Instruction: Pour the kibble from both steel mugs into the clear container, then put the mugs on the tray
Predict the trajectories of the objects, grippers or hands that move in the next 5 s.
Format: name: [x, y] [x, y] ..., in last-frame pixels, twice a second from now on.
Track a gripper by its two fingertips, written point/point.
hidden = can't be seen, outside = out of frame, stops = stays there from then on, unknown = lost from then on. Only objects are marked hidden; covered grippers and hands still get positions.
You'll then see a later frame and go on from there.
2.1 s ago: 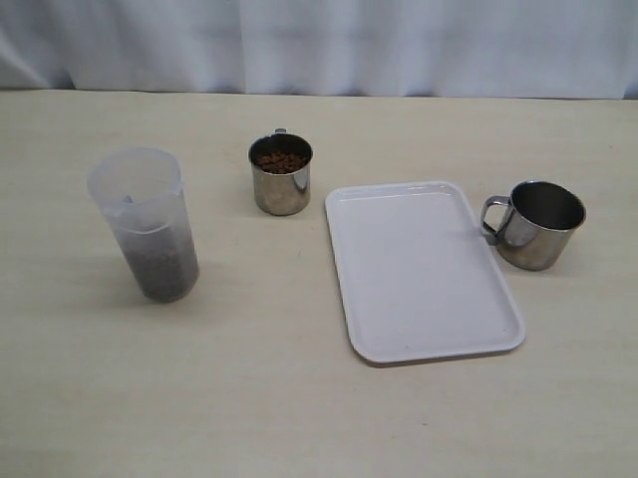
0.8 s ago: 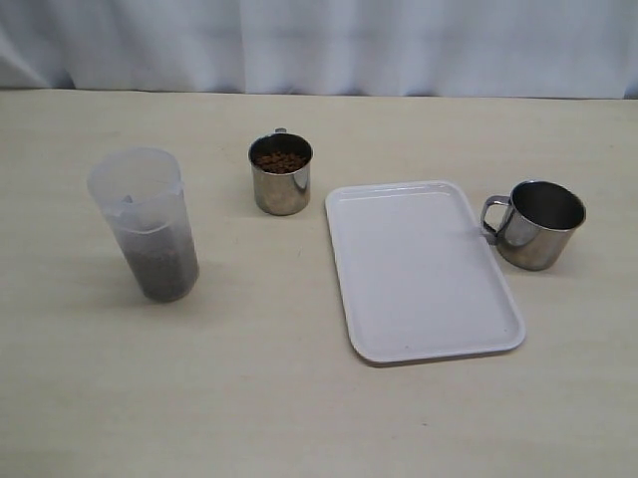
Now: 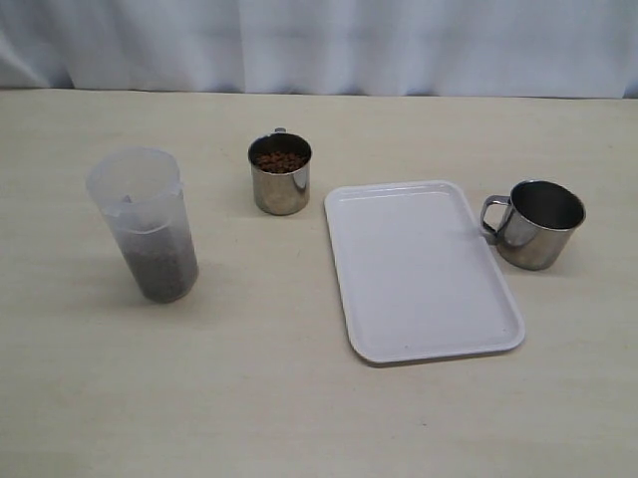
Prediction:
steel mug: [280, 174] [280, 174] [280, 174] [280, 174] [280, 174] [280, 174] [283, 172] [285, 171] [285, 171] [287, 171] [296, 168]
robot's left gripper: outside [13, 265]/[13, 265] [260, 197]/[275, 208] [289, 174]/[344, 201] [279, 167]/[334, 186] [251, 174]/[304, 184] [270, 178]/[319, 191] [258, 166]/[306, 183] [264, 164]/[311, 181] [279, 160]/[325, 176] [283, 164]/[322, 177]

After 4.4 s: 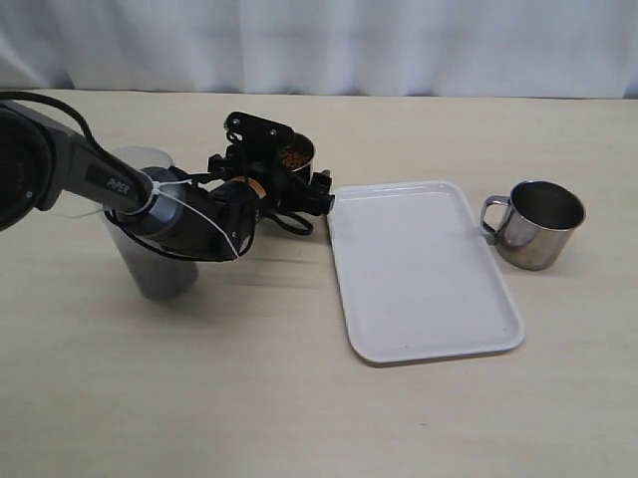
steel mug: [285, 171] [295, 169] [304, 166] [323, 103] [304, 31] [251, 27] [173, 69] [96, 111] [85, 120] [88, 115] [91, 111]
robot's left gripper: [277, 160]/[323, 175] [283, 164]/[322, 177] [298, 158]/[338, 173] [341, 101]/[387, 119] outside/[374, 25] outside/[159, 46] outside/[58, 75] [38, 89]/[78, 148] [58, 83]/[80, 149] [74, 81]/[83, 148] [83, 67]/[85, 134]

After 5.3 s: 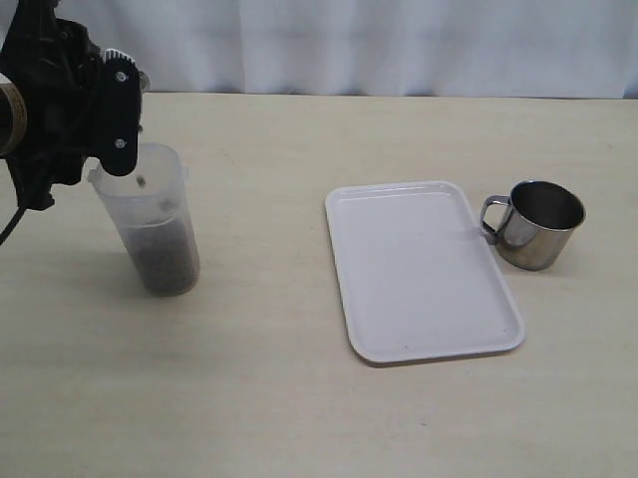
steel mug: [94, 108] [96, 105] [100, 102] [104, 99] [107, 96] [107, 92] [105, 86] [103, 79] [102, 67] [94, 66] [85, 72]
robot's left gripper: [86, 62]/[85, 129] [88, 52]/[82, 119] [95, 45]/[84, 110] [107, 55]/[90, 117] [108, 49]/[88, 109] [109, 45]/[87, 104] [116, 42]/[87, 98] [113, 41]/[80, 94] [129, 37]/[88, 86] [130, 53]/[78, 91] [144, 61]/[88, 97]

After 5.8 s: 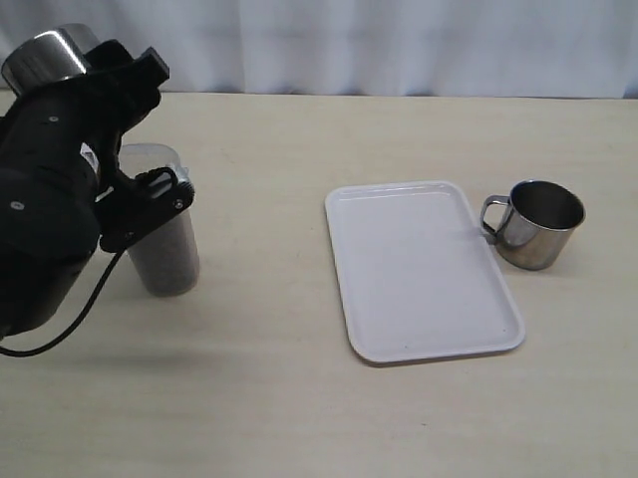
steel mug: [72, 82] [55, 84] [126, 82] [231, 100] [340, 187] [416, 173] [392, 193] [385, 202] [372, 198] stops
robot's left gripper: [112, 71]/[56, 110] [95, 64]/[48, 113] [98, 27]/[105, 110] [270, 59]/[296, 151] [360, 165]/[382, 225] [422, 160]/[450, 201] [389, 186]/[421, 216] [378, 183]/[415, 216] [346, 106]/[398, 140] [168, 56]/[168, 56] outside

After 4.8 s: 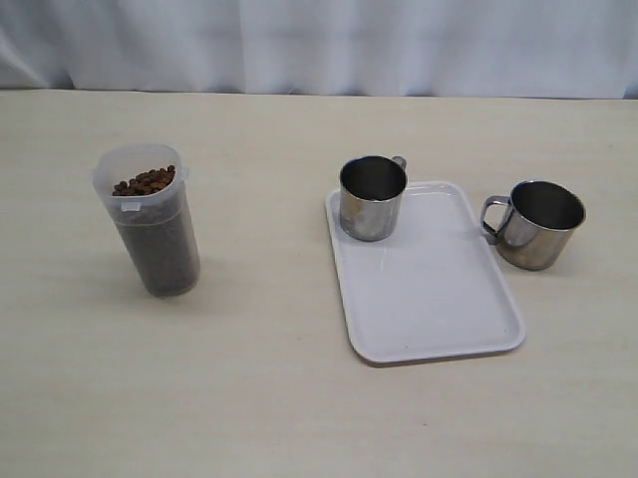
robot's right gripper: outside outside outside outside outside outside outside outside outside [545, 267]/[613, 261] [522, 224]/[582, 220]

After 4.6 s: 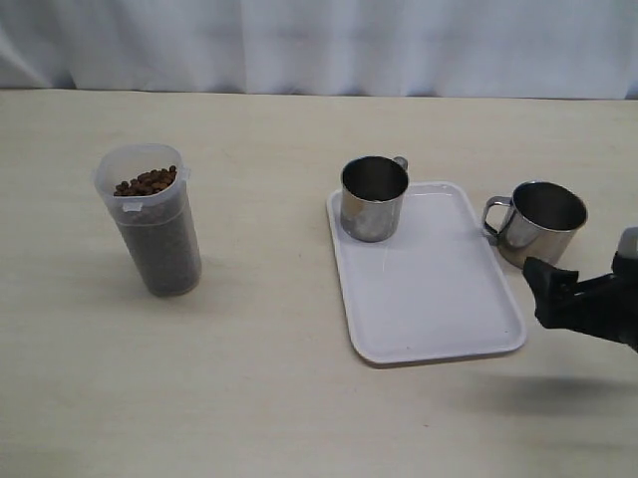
steel mug: [537, 225] [538, 225] [533, 223] [501, 230] [456, 256] stops
robot's right gripper: [539, 262]/[604, 256] [519, 220]/[578, 216] [515, 228]/[565, 222] [445, 244]/[485, 216] [430, 267]/[470, 236] [469, 227]/[522, 206] outside outside outside outside outside

